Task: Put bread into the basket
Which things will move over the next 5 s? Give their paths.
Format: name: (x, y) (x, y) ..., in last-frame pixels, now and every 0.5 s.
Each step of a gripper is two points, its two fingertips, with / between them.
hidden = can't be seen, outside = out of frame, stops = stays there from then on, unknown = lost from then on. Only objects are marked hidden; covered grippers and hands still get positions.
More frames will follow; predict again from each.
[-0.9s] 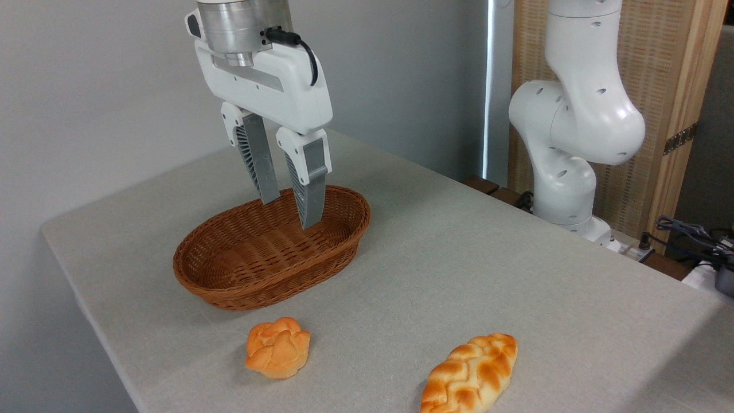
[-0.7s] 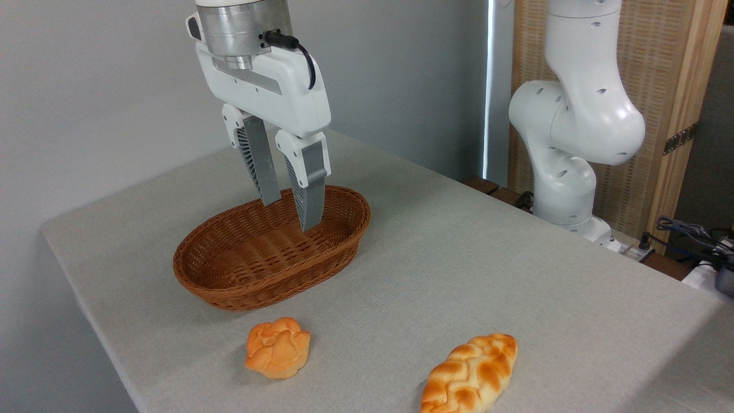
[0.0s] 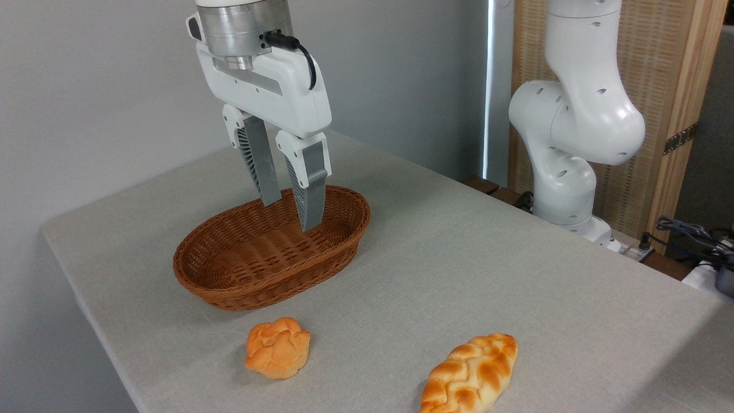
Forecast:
long braided bread loaf: (468, 377) (468, 377) (468, 377) (467, 379) (466, 380) (465, 383) (466, 387) (451, 373) (371, 307) (288, 233) (268, 225)
robot gripper: (272, 203)/(311, 229) (341, 261)/(388, 293) (409, 319)/(466, 357) (444, 335)/(496, 374) (472, 349)/(520, 388) (468, 354)/(514, 394) (451, 367)/(493, 406) (435, 355)/(472, 390) (364, 285)/(391, 311) (289, 212)/(306, 229) (268, 208)/(280, 224)

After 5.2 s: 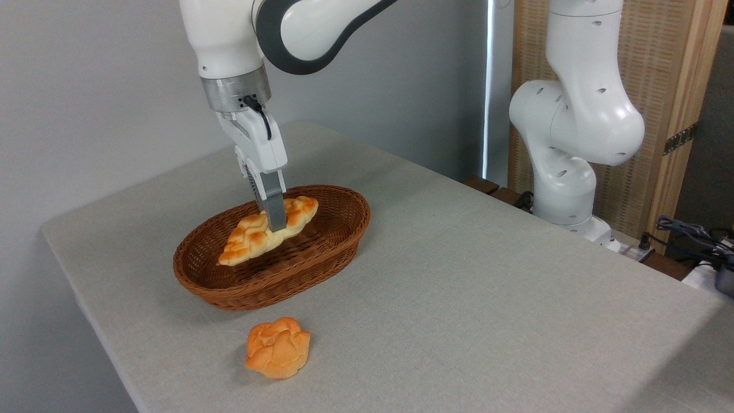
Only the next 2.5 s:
long braided bread loaf: (267, 231) (267, 234) (274, 249) stops
robot gripper: (266, 215)/(278, 231) (265, 216)/(282, 235) (263, 215)/(283, 237) (263, 204)/(289, 228) (263, 193)/(295, 218) (264, 182)/(300, 209)

